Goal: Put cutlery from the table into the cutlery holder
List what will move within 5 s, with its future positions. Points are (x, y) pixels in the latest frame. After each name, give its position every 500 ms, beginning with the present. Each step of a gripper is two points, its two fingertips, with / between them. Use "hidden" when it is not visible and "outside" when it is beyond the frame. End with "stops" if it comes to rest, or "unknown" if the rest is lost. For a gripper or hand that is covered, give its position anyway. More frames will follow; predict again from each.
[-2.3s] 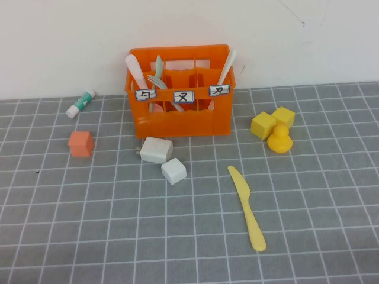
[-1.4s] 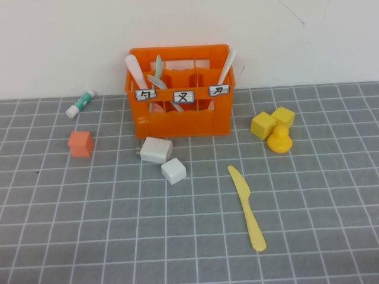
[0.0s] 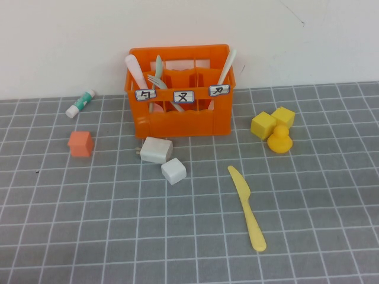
yellow plastic knife: (247, 208) (247, 208) (247, 208) (247, 208) (247, 208) (247, 208) (247, 208) (243, 193) (213, 144) (184, 86) (203, 49)
robot's right gripper: outside outside (282, 211)/(282, 211) (257, 206)/(258, 206) (263, 204)/(266, 203) (237, 210)/(255, 204) (234, 213)/(253, 207) (247, 200)/(252, 198) (229, 168)/(235, 165) (199, 72)/(206, 71) (207, 22)/(214, 20)

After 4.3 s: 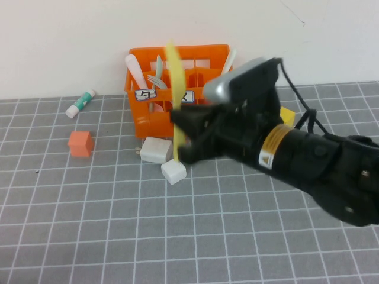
yellow plastic knife: (177, 101) (196, 64) (207, 49) (213, 78) (217, 95) stops
robot's right gripper: (175, 111)/(181, 108) (212, 28)/(219, 27) (208, 46)/(215, 43) (213, 34)/(231, 31) (247, 26)/(247, 26) (314, 168)/(314, 168) outside outside outside outside outside

